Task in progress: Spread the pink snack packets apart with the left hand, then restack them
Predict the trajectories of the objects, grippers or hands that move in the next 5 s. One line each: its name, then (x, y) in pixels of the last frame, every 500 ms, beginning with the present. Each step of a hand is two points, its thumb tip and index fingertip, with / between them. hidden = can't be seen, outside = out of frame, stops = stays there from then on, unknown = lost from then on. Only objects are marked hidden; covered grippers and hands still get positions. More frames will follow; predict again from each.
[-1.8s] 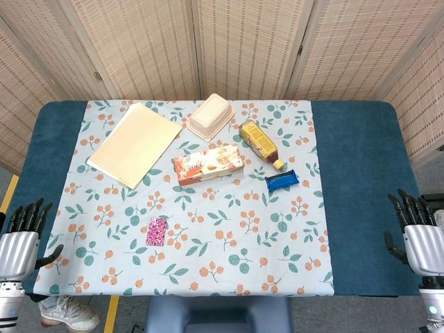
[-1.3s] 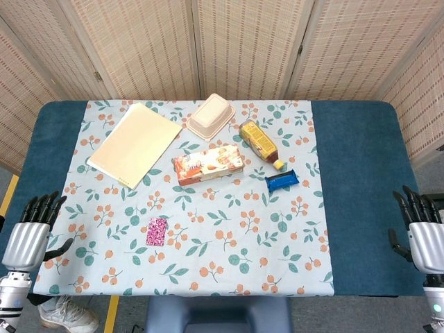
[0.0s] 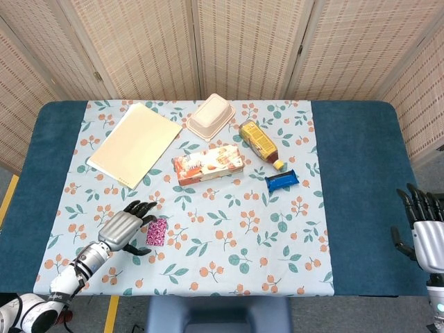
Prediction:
pink patterned packet: (157, 232) (157, 232) (157, 232) (154, 231) (146, 231) (138, 232) (138, 232) (137, 232) (124, 234) (112, 236) (111, 237)
pink patterned packet: (156, 232) (156, 232) (156, 232) (156, 232) (156, 232) (156, 232) (156, 232) (154, 232) (140, 233) (129, 234) (128, 234)
left robot hand: (151, 250)/(156, 220) (159, 254)/(157, 225) (164, 256)/(161, 229) (164, 255)/(162, 229) (154, 254)/(150, 229) (144, 253)/(139, 228) (152, 253)/(147, 228) (160, 256)/(155, 231) (151, 256)/(146, 231) (144, 256)/(138, 231) (138, 255)/(130, 232)
right robot hand: (393, 228)/(398, 190) (392, 229)/(397, 191) (392, 229)/(397, 192) (394, 229)/(398, 192) (395, 229)/(399, 192) (396, 230)/(400, 193) (398, 230)/(402, 193) (400, 231)/(406, 193) stops

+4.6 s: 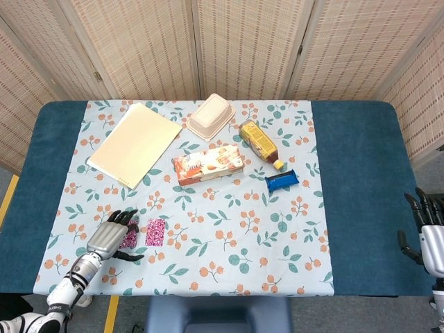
left robot hand: (144, 256)/(137, 231) (136, 255)/(128, 232) (123, 255)/(115, 232) (123, 260)/(115, 237) (119, 263)/(110, 240) (119, 266)/(110, 243) (123, 271)/(116, 247) (119, 270)/(110, 247) (119, 261)/(114, 234) (136, 250)/(142, 216) (149, 251)/(157, 217)
right robot hand: (400, 232)/(406, 194) (400, 232)/(406, 194) (400, 232)/(406, 196) (400, 233)/(406, 197) (400, 233)/(406, 197) (401, 234)/(406, 198) (402, 235)/(407, 198) (402, 235)/(407, 198) (404, 236)/(409, 199) (408, 237)/(415, 201) (410, 237)/(417, 201)

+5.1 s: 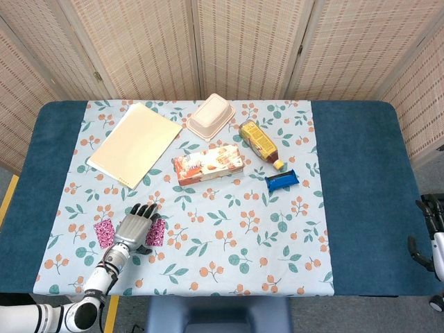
pink patterned packet: (155, 232) (155, 232) (155, 232) (155, 232) (135, 227) (106, 232) stops
left robot hand: (151, 251)/(160, 217) (153, 248)/(159, 217) (153, 248)/(159, 217) (153, 248)/(158, 216) (131, 242)/(135, 212) (103, 248)/(104, 218) (103, 248)/(103, 218) (102, 249)/(102, 219) (102, 249)/(102, 219) (105, 250)/(104, 218) (114, 249)/(113, 214)

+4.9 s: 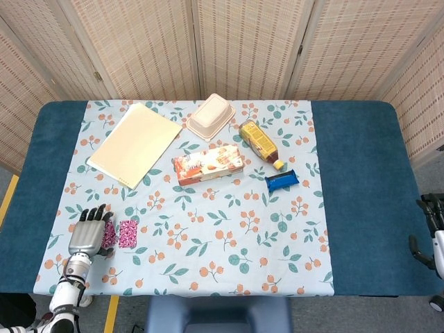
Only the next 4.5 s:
pink patterned packet: (128, 234) (128, 234) (128, 234) (128, 234) (127, 233) (115, 233) (106, 232) stops
left robot hand: (112, 249)/(112, 214) (120, 250)/(121, 216) (126, 250)/(128, 218) (128, 250)/(129, 219) (125, 249)/(127, 218) (112, 248)/(113, 218) (104, 248)/(104, 218) stops

